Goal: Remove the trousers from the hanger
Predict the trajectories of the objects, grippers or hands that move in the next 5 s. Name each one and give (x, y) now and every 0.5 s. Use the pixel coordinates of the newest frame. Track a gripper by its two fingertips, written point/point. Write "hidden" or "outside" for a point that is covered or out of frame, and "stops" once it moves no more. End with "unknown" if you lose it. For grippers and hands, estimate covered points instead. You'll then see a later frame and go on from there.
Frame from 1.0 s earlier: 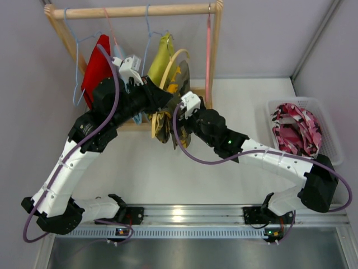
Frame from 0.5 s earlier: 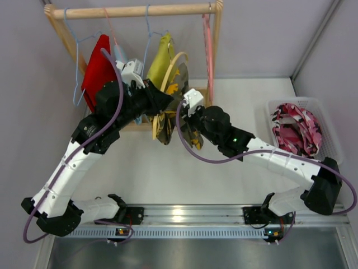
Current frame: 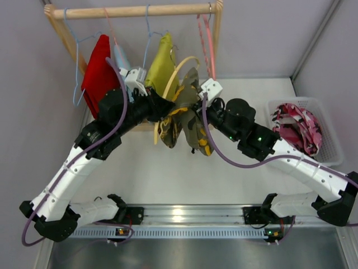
camouflage trousers: (187, 112) (194, 108) (202, 91) (238, 83) (289, 116) (313, 147) (312, 145) (299, 124) (299, 125) (288, 123) (287, 122)
yellow hanger: (172, 95) (173, 101) (170, 106) (168, 114) (170, 115) (174, 112) (175, 111) (174, 110) (170, 103) (167, 93) (165, 88)
pink plastic hanger: (208, 53) (210, 52) (211, 49) (205, 48) (209, 48) (211, 50) (209, 53) (205, 55) (203, 52) stops
robot's left gripper: (172, 103)/(174, 103) (172, 109)/(174, 109) (170, 113)/(172, 113) (168, 123)/(170, 123) (172, 124)/(174, 125) (175, 120)/(177, 120) (175, 121)/(177, 121) (175, 119)/(177, 119) (172, 111)/(174, 111) (170, 101)/(172, 101) (165, 99)/(167, 99)
robot's right gripper: (191, 104)/(192, 103) (198, 92)/(198, 92) (209, 69)/(210, 69) (253, 51)/(253, 51) (313, 93)/(314, 93) (347, 127)/(348, 128) (345, 117)/(345, 117) (329, 99)/(329, 99) (343, 107)/(344, 107) (312, 110)/(312, 110) (293, 117)/(314, 116)

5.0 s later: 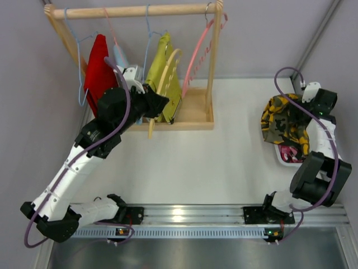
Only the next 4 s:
yellow hanger: (165, 88) (170, 66) (179, 61) (188, 55) (194, 53) (196, 54) (196, 56) stops
robot's left gripper: (165, 99)/(167, 99) (169, 80)/(172, 81) (180, 63)/(183, 63) (190, 60)/(192, 60) (197, 59)/(199, 59) (188, 59)/(197, 60) (167, 66)/(189, 72) (148, 99)/(166, 111) (128, 128)/(145, 140)
robot's right gripper: (293, 117)/(314, 116) (300, 103)/(325, 102) (298, 95)/(325, 94) (295, 97)/(321, 97) (292, 100)/(318, 100) (291, 101)/(316, 101) (288, 103)/(313, 103) (270, 108)/(292, 104) (258, 113)/(278, 108)

